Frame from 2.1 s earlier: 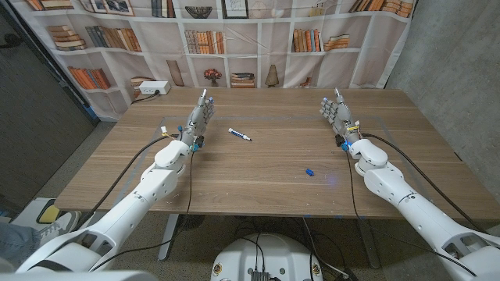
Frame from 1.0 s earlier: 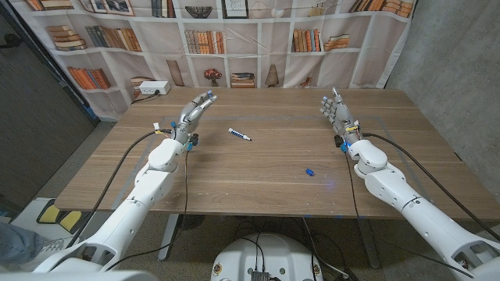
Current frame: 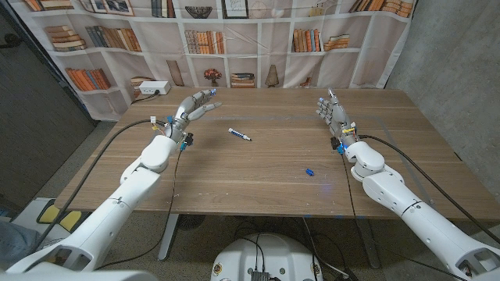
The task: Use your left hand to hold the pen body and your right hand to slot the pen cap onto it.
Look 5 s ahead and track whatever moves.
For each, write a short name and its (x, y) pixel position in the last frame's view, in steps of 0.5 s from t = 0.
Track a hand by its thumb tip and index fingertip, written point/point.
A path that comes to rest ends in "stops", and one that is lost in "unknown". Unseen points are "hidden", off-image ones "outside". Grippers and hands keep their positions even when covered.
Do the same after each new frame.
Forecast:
left robot hand: (221, 103)/(215, 91) (224, 108)/(219, 89) (224, 108)/(222, 88) (221, 111)/(224, 89) (216, 112)/(224, 94) (217, 115)/(228, 101) (221, 119)/(232, 108) (226, 123)/(236, 113) (228, 127)/(239, 119) (230, 130)/(241, 124) (233, 133)/(241, 127)
right robot hand: (330, 89)/(321, 100) (330, 88)/(322, 98) (333, 89)/(324, 98) (330, 87)/(322, 97) (331, 87)/(323, 98) (334, 91)/(325, 100) (336, 93)/(327, 102) (337, 94)/(327, 105) stops

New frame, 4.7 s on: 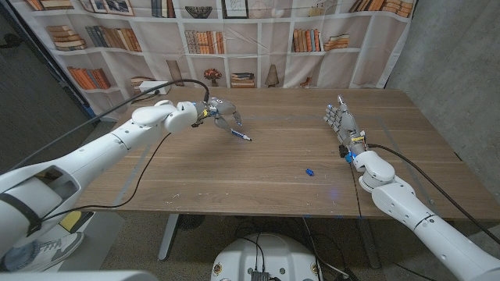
blue and white marker pen: (240, 134) (240, 134) (240, 134) (240, 134) (240, 135) (241, 135) (241, 136) (241, 136) (241, 136) (242, 131) (245, 121)
left robot hand: (231, 132)/(241, 126) (233, 134)/(242, 128) (235, 136)/(243, 131) (236, 138)/(244, 132) (237, 139)/(244, 134) (238, 139)/(245, 135) (239, 139)/(246, 136) (240, 139)/(246, 136) (239, 138)/(245, 135) (240, 132)/(246, 130) (243, 122)/(249, 119)
right robot hand: (339, 96)/(329, 106) (339, 96)/(330, 106) (340, 96)/(330, 105) (340, 95)/(330, 105) (341, 96)/(331, 106) (343, 96)/(333, 107) (344, 97)/(334, 106) (344, 96)/(334, 105) (347, 95)/(336, 104) (351, 95)/(339, 103) (353, 95)/(340, 102)

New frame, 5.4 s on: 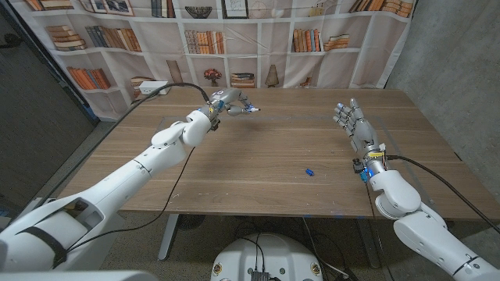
blue and white marker pen: (248, 109) (247, 103) (245, 100) stops
left robot hand: (246, 112)/(250, 106) (245, 105)/(249, 99) (244, 103)/(248, 96) stops
right robot hand: (352, 99)/(339, 105) (334, 112)/(339, 112) (326, 125)/(337, 119) (319, 135)/(335, 124) (314, 143)/(328, 129) (309, 153)/(321, 137) (304, 162)/(316, 146) (305, 167)/(315, 153) (305, 171)/(313, 158) (305, 173)/(313, 162) (307, 175)/(314, 165)

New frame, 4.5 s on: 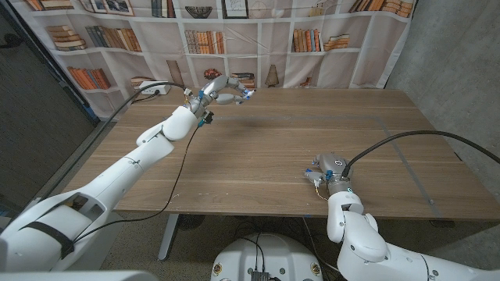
blue pen cap: (309, 172) (309, 172) (309, 172) (309, 171) (309, 171) (309, 171) (310, 170) (310, 169) (314, 158) (315, 139) (310, 114)
right robot hand: (305, 173)/(313, 162) (307, 175)/(314, 165) (308, 177)/(315, 166) (307, 176)/(314, 167) (307, 175)/(313, 167) (307, 174)/(313, 167) (308, 173)/(313, 166) (309, 172)/(313, 165) (312, 162)/(317, 155) (314, 142)/(317, 135) (310, 118)/(312, 111)

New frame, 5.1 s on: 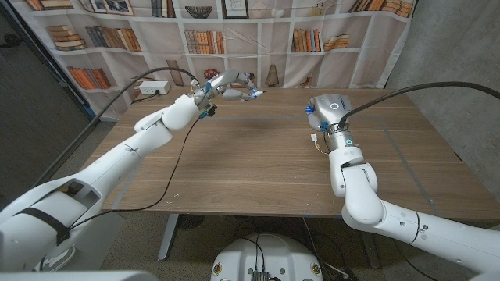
blue and white marker pen: (253, 96) (261, 94) (266, 88) (268, 89) (271, 90) (273, 91) stops
blue pen cap: (309, 109) (300, 94) (291, 88) hidden hidden hidden hidden hidden hidden hidden hidden
left robot hand: (251, 98)/(255, 91) (259, 94)/(262, 89) (263, 89)/(267, 84) (266, 90)/(270, 84) (268, 90)/(273, 84) (270, 91)/(276, 84) stops
right robot hand: (309, 113)/(311, 105) (300, 98)/(302, 90) (292, 92)/(292, 84) (290, 91)/(290, 83) (289, 89)/(287, 81) (287, 87)/(285, 80) (285, 89)/(284, 81) (284, 89)/(283, 81) (281, 89)/(280, 81) stops

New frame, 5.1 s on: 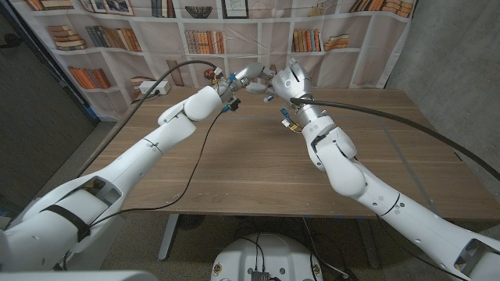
right robot hand: (278, 90)/(277, 82) (278, 90)/(277, 82) (279, 89)/(277, 81) (279, 88)/(278, 80) (280, 87)/(278, 80) (280, 87)/(278, 80) (279, 87)/(276, 79) (276, 88)/(273, 77) (272, 90)/(270, 69) (269, 91)/(271, 59) (268, 88)/(279, 56)

